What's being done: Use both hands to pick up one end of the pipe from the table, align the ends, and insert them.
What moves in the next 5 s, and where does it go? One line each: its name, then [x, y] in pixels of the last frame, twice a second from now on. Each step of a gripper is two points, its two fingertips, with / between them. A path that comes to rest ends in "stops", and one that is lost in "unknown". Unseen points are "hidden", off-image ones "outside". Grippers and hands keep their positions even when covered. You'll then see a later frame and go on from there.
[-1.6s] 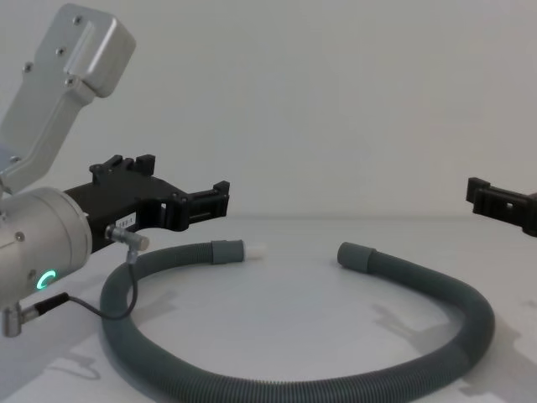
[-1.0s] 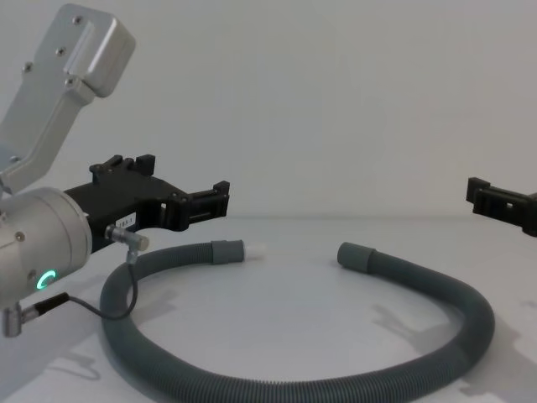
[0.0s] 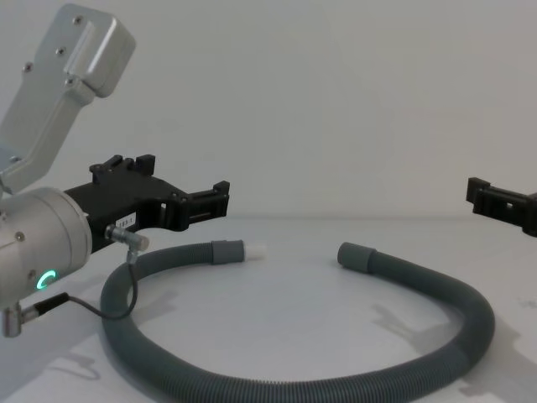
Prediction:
robot's left gripper: [156, 159]/[226, 187] [156, 159]/[226, 187] [156, 159]/[226, 187] [156, 159]/[226, 187] [156, 159]/[226, 187] [156, 159]/[226, 187] [156, 159]/[226, 187] [155, 160]/[225, 188] [145, 166]/[212, 190] [137, 164]/[199, 185] [134, 184]/[190, 204]

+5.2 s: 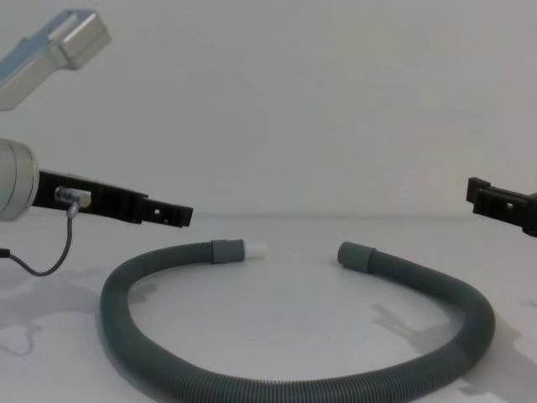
grey corrugated hose: [300, 329] [300, 329] [300, 329] [300, 329] [300, 329] [300, 329] [295, 330] [290, 331] stops
robot's left gripper: [135, 197]/[190, 216] [134, 220]/[186, 236] [133, 222]/[184, 238] [129, 238]/[178, 253] [126, 252]/[175, 265] [127, 263]/[175, 276] [133, 267]/[168, 277] [142, 270]/[156, 275] stops
robot's right gripper: [467, 185]/outside [467, 185]/outside [467, 185]/outside [467, 185]/outside [467, 185]/outside [467, 185]/outside [467, 185]/outside [467, 185]/outside [467, 185]/outside [461, 182]/[535, 168] [417, 175]/[483, 150]

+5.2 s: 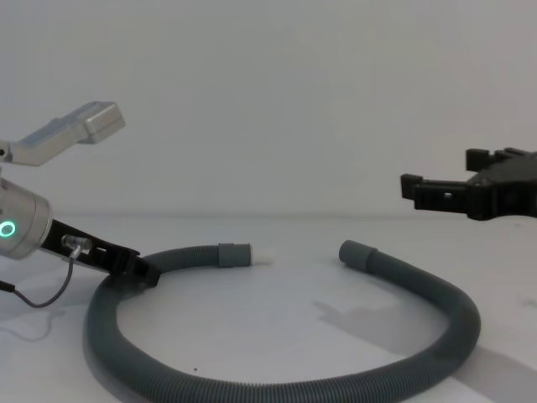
grey corrugated hose: [288, 332] [288, 332] [288, 332] [288, 332] [288, 332] [288, 332] [290, 333] [291, 333] [293, 333] [296, 320] [301, 304]
robot's left gripper: [141, 271]/[156, 275] [141, 271]/[156, 275] [141, 271]/[156, 275] [141, 271]/[156, 275] [141, 271]/[156, 275] [141, 271]/[156, 275] [141, 271]/[156, 275] [141, 271]/[156, 275] [145, 267]/[159, 272] [160, 235]/[172, 242] [166, 216]/[177, 225]
robot's right gripper: [399, 182]/[460, 155] [386, 203]/[443, 181] [393, 239]/[450, 217] [402, 267]/[459, 245] [409, 290]/[465, 265] [407, 300]/[461, 274] [417, 298]/[449, 283] [427, 294]/[441, 287] [427, 294]/[441, 288] [421, 263]/[434, 256] [422, 233]/[434, 224]

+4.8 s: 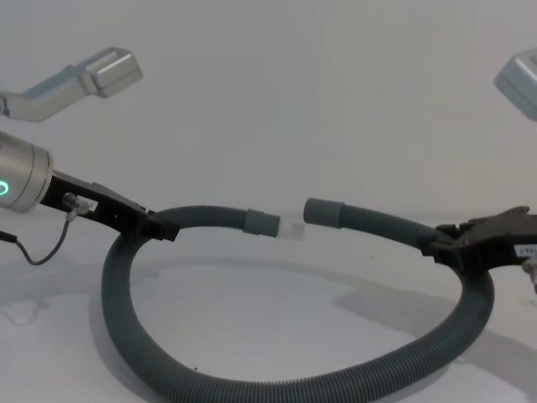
grey corrugated hose: [299, 311] [305, 295] [309, 278] [314, 263] [320, 253] [326, 242] [326, 226] [323, 220] stops
robot's left gripper: [165, 221]/[176, 230] [162, 206]/[172, 215] [149, 185]/[160, 193] [168, 158]/[178, 165] [191, 141]/[200, 148] [185, 138]/[193, 145] [171, 130]/[180, 137] [163, 118]/[172, 125] [166, 113]/[175, 120] [172, 115]/[181, 122] [177, 115]/[187, 121]
robot's right gripper: [421, 242]/[433, 234] [430, 226]/[441, 217] [451, 222]/[462, 212] [461, 191]/[472, 182] [464, 160]/[476, 151] [479, 154]/[491, 146] [504, 142]/[516, 133] [515, 139]/[527, 130] [514, 139]/[526, 130] [509, 136]/[521, 127] [505, 132]/[517, 123]

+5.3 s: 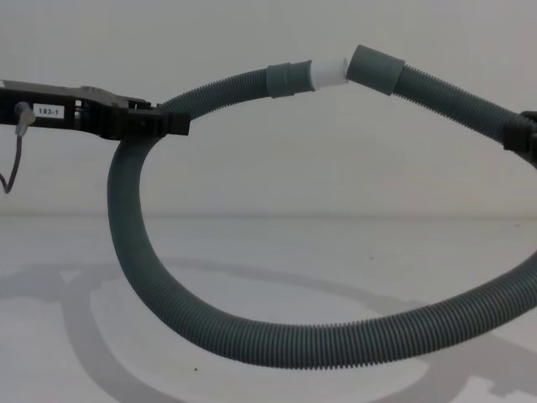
grey corrugated hose: [326, 217] [326, 221] [325, 224] [324, 225] [325, 228] [326, 228] [326, 228] [323, 226] [321, 229] [323, 233] [324, 237]
robot's left gripper: [180, 113]/[189, 120] [178, 113]/[188, 120] [176, 115]/[185, 121] [175, 116]/[184, 123] [178, 119]/[187, 125] [180, 120]/[189, 127] [180, 123]/[188, 129] [175, 123]/[183, 130] [176, 123]/[184, 130] [181, 123]/[189, 131] [187, 122]/[194, 130]
robot's right gripper: [503, 132]/[515, 123] [502, 141]/[514, 131] [502, 144]/[514, 135] [502, 145]/[513, 136] [500, 145]/[511, 136] [498, 144]/[509, 135] [499, 141]/[511, 131] [500, 139]/[512, 129] [495, 142]/[507, 131] [492, 145]/[503, 133] [489, 148]/[500, 136]

